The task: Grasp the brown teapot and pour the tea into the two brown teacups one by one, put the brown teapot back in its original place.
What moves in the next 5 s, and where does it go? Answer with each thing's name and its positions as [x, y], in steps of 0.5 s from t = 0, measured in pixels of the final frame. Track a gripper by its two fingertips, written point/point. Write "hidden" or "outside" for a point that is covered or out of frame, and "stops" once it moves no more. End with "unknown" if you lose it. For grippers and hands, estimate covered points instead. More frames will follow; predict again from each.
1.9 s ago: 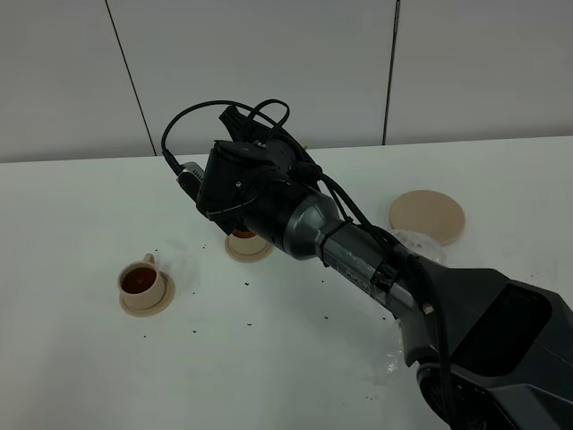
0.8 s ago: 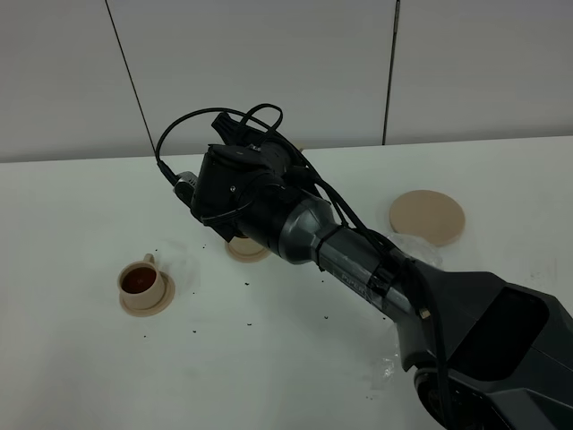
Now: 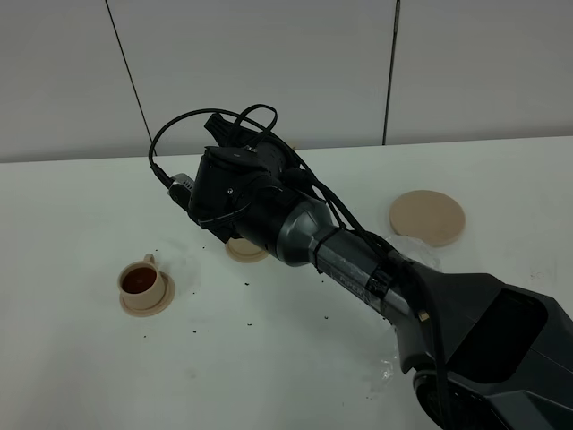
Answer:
black robot gripper: [281, 167]/[288, 158] [282, 162]/[289, 153] [282, 158]/[289, 149] [281, 156]/[289, 147] [281, 154]/[288, 145] stops

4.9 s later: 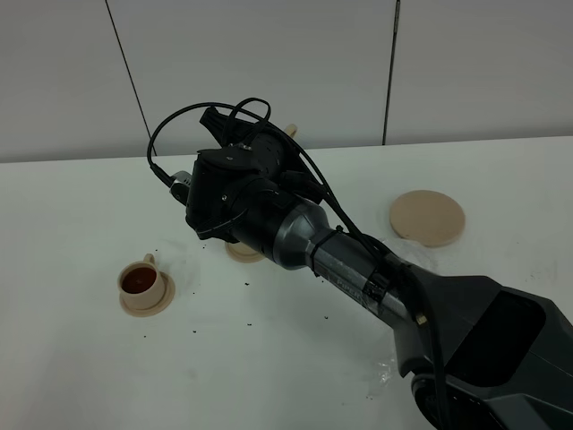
brown teapot: [264, 168] [261, 171] [261, 176] [261, 176] [260, 177] [259, 178] [259, 179] hidden [261, 176] [257, 180] [254, 183]
black robot gripper: [281, 150]/[288, 141] [278, 152]/[285, 143] [278, 157]/[285, 148] [278, 157]/[285, 148] [277, 158]/[284, 149] [277, 160]/[284, 151] [279, 165]/[286, 156] [286, 173]/[293, 164] [292, 177]/[299, 168] [291, 183]/[297, 174] [291, 191]/[298, 181]

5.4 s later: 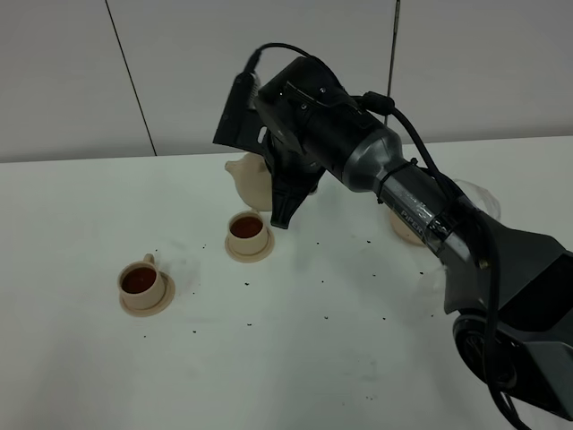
brown teapot: [266, 181] [259, 171] [283, 204] [282, 205] [281, 205] [281, 205] [292, 198] [347, 187] [392, 176] [426, 190] [438, 201]
black robot gripper: [298, 193]/[307, 185] [288, 193]/[299, 186] [305, 223]/[316, 216] [304, 224]/[315, 218] [303, 225]/[313, 219] [303, 225]/[314, 218] [315, 217]/[326, 211] [368, 207]/[380, 201] [411, 197]/[425, 192] [446, 211]/[459, 207] [457, 223]/[470, 219]

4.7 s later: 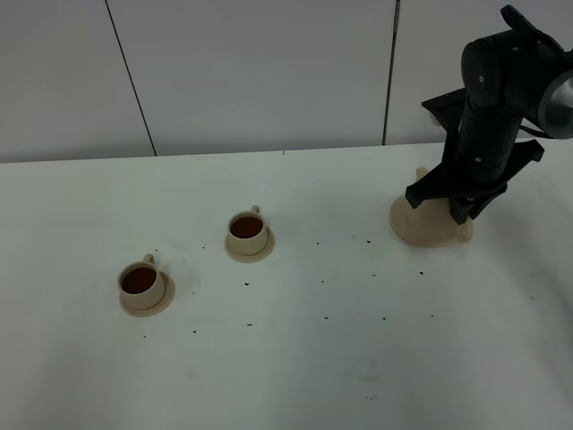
brown teapot: [440, 204] [437, 198] [428, 200] [423, 210] stops
black robot gripper: [460, 224]/[473, 219] [454, 223]/[468, 220] [444, 225]/[457, 221] [439, 234]/[452, 229] [436, 233]/[451, 229] [430, 240]/[469, 228] [439, 246]/[484, 232] [481, 244]/[529, 237] [527, 240]/[571, 239] [571, 303]/[571, 299] outside

